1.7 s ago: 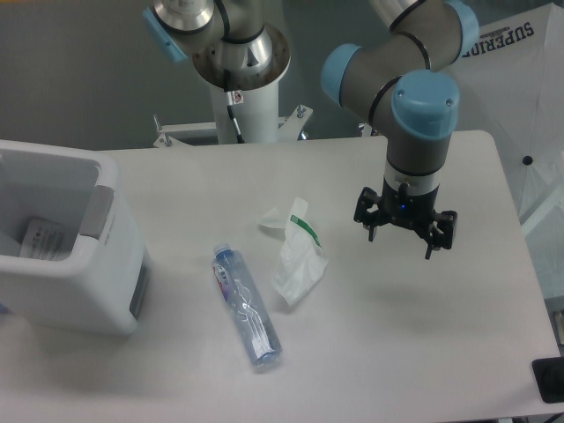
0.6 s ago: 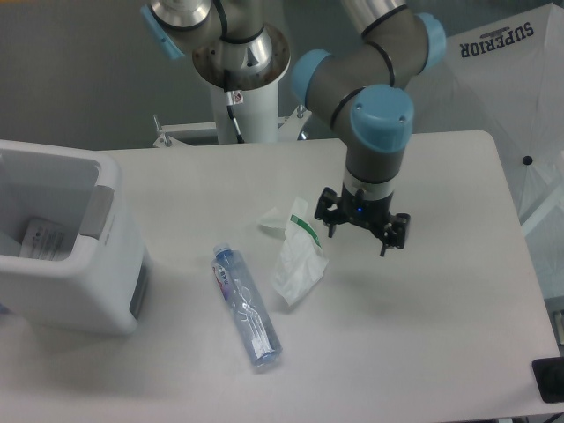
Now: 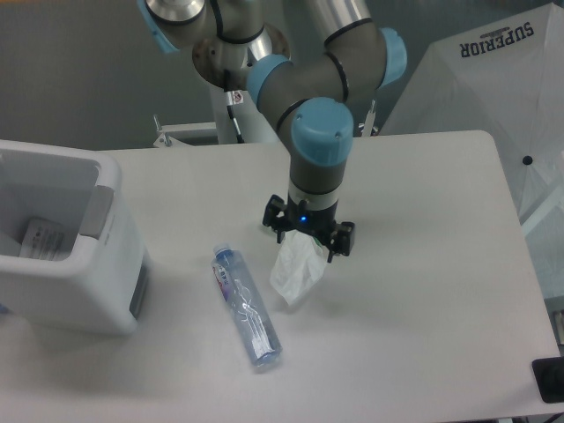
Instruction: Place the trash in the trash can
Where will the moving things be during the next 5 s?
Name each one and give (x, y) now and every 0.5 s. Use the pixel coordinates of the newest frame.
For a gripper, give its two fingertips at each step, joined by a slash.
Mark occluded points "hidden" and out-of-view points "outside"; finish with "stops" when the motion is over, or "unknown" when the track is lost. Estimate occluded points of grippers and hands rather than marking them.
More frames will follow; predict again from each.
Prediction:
white plastic wrapper with green stripe: (296, 252) (296, 252) (296, 252) (296, 253) (293, 261) (283, 269) (181, 238) (76, 207) (38, 198) (26, 197) hidden
gripper: (329, 258)/(283, 240) (311, 259)/(267, 241) (311, 262)/(267, 244) (296, 261)/(285, 256) (301, 268)/(301, 268) (295, 267)/(295, 267) (225, 222)/(225, 222) (78, 185)/(78, 185) (10, 186)/(10, 186) (11, 193)/outside (38, 189)/outside

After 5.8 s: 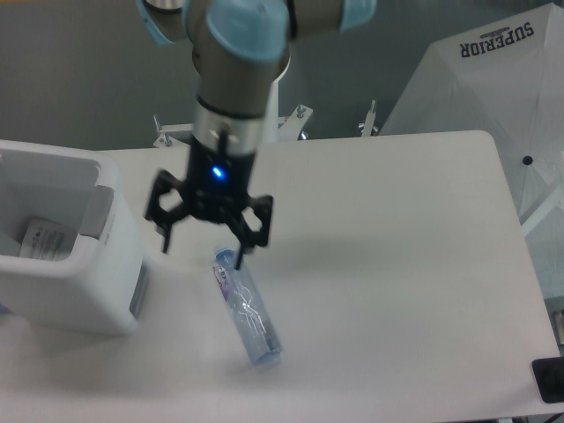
clear plastic bottle: (246, 307) (246, 307) (246, 307) (245, 307) (244, 307) (248, 307) (246, 312) (243, 319) (212, 317) (135, 261) (40, 212)
gripper: (237, 262)/(171, 247) (277, 308)/(219, 307) (296, 323)/(244, 330) (286, 321)/(237, 327) (285, 326)/(238, 334) (278, 328)/(239, 335) (274, 332)/(245, 338) (270, 345)/(234, 351) (246, 352)/(198, 355) (162, 298)/(102, 285) (37, 243)/outside

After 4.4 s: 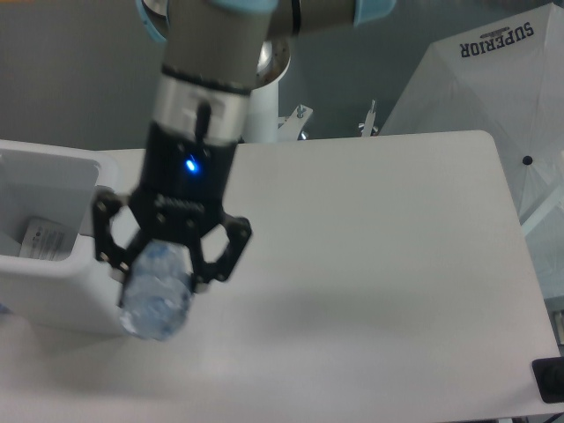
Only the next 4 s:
clear plastic bottle: (160, 274) (46, 215) (20, 203) (9, 200) (25, 229) hidden hidden hidden hidden
gripper: (185, 309)/(127, 301) (74, 246)/(8, 219) outside outside outside (8, 241)/outside (60, 251)/outside (197, 268)/(131, 238) (359, 259)/(297, 243)

